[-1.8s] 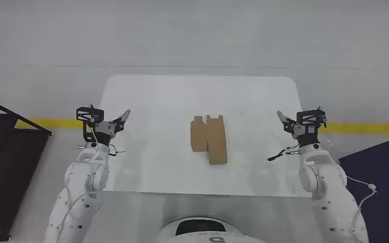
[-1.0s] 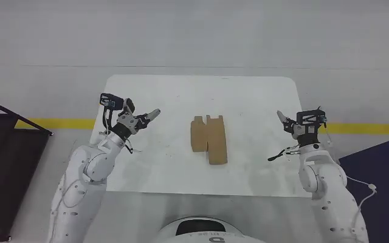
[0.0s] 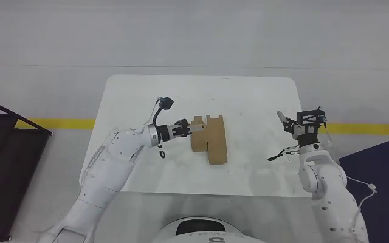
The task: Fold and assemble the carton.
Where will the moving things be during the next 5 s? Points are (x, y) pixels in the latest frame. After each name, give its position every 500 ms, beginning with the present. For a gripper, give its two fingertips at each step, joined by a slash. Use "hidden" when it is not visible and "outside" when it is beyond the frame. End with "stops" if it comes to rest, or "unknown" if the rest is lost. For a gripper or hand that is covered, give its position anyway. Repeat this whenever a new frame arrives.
brown cardboard carton: (210, 137) (210, 137) (211, 137) (211, 137) (211, 137) (211, 137) (210, 137) (209, 137) (206, 134) (205, 130) (207, 128)
robot's left gripper: (189, 125)/(203, 127) (192, 132)/(207, 127) (193, 134)/(206, 129) (190, 132)/(203, 127) (188, 131)/(202, 126) (188, 131)/(202, 125) (189, 131)/(201, 126) (190, 130)/(201, 125) (191, 130)/(200, 125) (192, 130)/(199, 125) (180, 121)/(188, 113)
robot's right gripper: (276, 112)/(317, 107) (276, 112)/(317, 107) (276, 112)/(317, 107) (257, 129)/(285, 120) (252, 141)/(268, 131) (249, 142)/(244, 151) (240, 145)/(238, 157) (221, 149)/(224, 157) (216, 149)/(218, 154) (211, 147)/(211, 147) (215, 145)/(215, 145)

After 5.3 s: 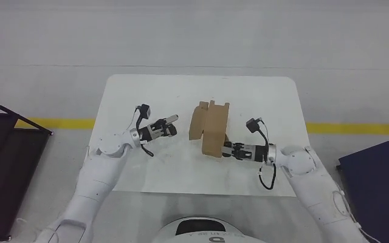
brown cardboard carton: (210, 128) (211, 129) (210, 128) (208, 126) (206, 126) (205, 118) (204, 115) (204, 114) (203, 115) (203, 115) (207, 113)
robot's left gripper: (176, 128)/(177, 115) (194, 128)/(190, 118) (195, 122)/(194, 122) (197, 124)/(190, 116) (196, 122)/(196, 122) (193, 113)/(193, 112) (193, 108)/(193, 108) (193, 108)/(192, 108) (192, 109)/(192, 109) (192, 110)/(192, 110) (189, 104)/(183, 101)
robot's right gripper: (220, 148)/(220, 148) (223, 154)/(223, 154) (221, 153)/(221, 153) (218, 153)/(218, 153) (216, 154)/(216, 153) (216, 151)/(216, 149) (218, 142)/(216, 143) (214, 135)/(212, 136) (207, 135)/(207, 135) (208, 134)/(206, 136) (204, 137)/(204, 136)

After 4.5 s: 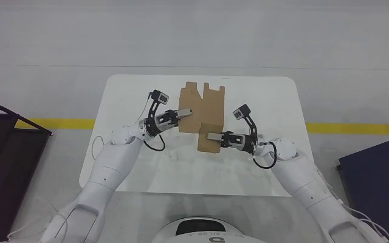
brown cardboard carton: (203, 115) (207, 113) (210, 111) (209, 111) (209, 111) (205, 114) (201, 119) (197, 123) (197, 120) (197, 117) (196, 113)
robot's left gripper: (192, 110)/(192, 110) (189, 104)/(183, 101) (166, 98)/(151, 94) (163, 100)/(149, 95) (163, 100)/(149, 95) (163, 100)/(149, 95) (163, 100)/(149, 95) (158, 95)/(147, 93) (134, 93)/(146, 105) (137, 95)/(151, 109) (152, 100)/(170, 127)
robot's right gripper: (208, 134)/(206, 136) (204, 137)/(204, 136) (212, 129)/(213, 129) (217, 127)/(217, 127) (217, 123)/(217, 123) (213, 121)/(213, 121) (217, 121)/(217, 121) (211, 120)/(211, 120) (204, 122)/(204, 122) (204, 121)/(204, 121) (201, 119)/(201, 119)

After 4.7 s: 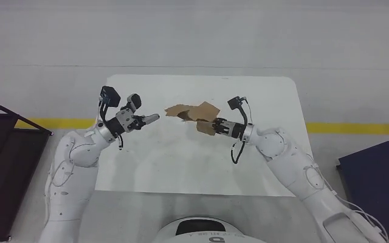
brown cardboard carton: (196, 115) (196, 111) (195, 107) (194, 103) (188, 106) (183, 108) (181, 111) (183, 110) (188, 107) (183, 107) (184, 109)
robot's left gripper: (140, 97)/(159, 119) (160, 95)/(177, 122) (160, 90)/(176, 111) (163, 93)/(175, 111) (163, 92)/(176, 111) (167, 92)/(179, 111) (174, 96)/(184, 119) (182, 102)/(187, 117) (184, 107)/(184, 107) (180, 100)/(183, 105) (161, 85)/(172, 106)
robot's right gripper: (204, 120)/(204, 120) (198, 120)/(198, 120) (199, 116)/(199, 116) (199, 122)/(199, 121) (196, 125)/(196, 125) (189, 127)/(189, 127) (185, 127)/(185, 127) stops

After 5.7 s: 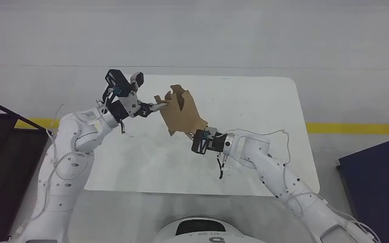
brown cardboard carton: (181, 112) (181, 117) (182, 118) (182, 118) (183, 118) (184, 119) (182, 123) (190, 124) (190, 126) stops
robot's left gripper: (144, 74)/(168, 107) (152, 78)/(175, 110) (156, 83)/(177, 115) (162, 89)/(180, 123) (143, 72)/(164, 103) (130, 77)/(149, 97) (130, 77)/(149, 97) (134, 80)/(151, 103) (153, 86)/(167, 114) (161, 90)/(174, 119) (168, 97)/(177, 121)
robot's right gripper: (183, 130)/(183, 130) (181, 133)/(181, 132) (182, 132)/(182, 132) (186, 129)/(186, 129) (184, 132)/(184, 132) (188, 134)/(188, 134) (185, 135)/(185, 135) (192, 136)/(192, 136) (189, 137)/(189, 137) stops

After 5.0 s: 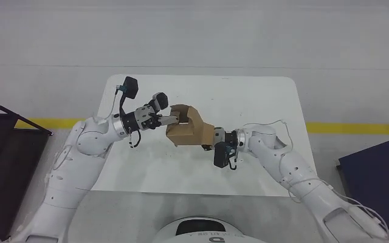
robot's left gripper: (168, 97)/(177, 121) (174, 105)/(179, 119) (179, 118)/(179, 118) (178, 112)/(180, 122) (179, 102)/(181, 128) (175, 95)/(186, 121) (167, 94)/(185, 119) (170, 101)/(187, 124) (172, 103)/(187, 124) (159, 82)/(171, 121) (159, 94)/(171, 143)
robot's right gripper: (187, 137)/(187, 137) (188, 136)/(188, 135) (188, 134)/(188, 134) (188, 134)/(188, 134) (187, 134)/(187, 133) (187, 131)/(187, 131) (187, 130)/(187, 129) stops

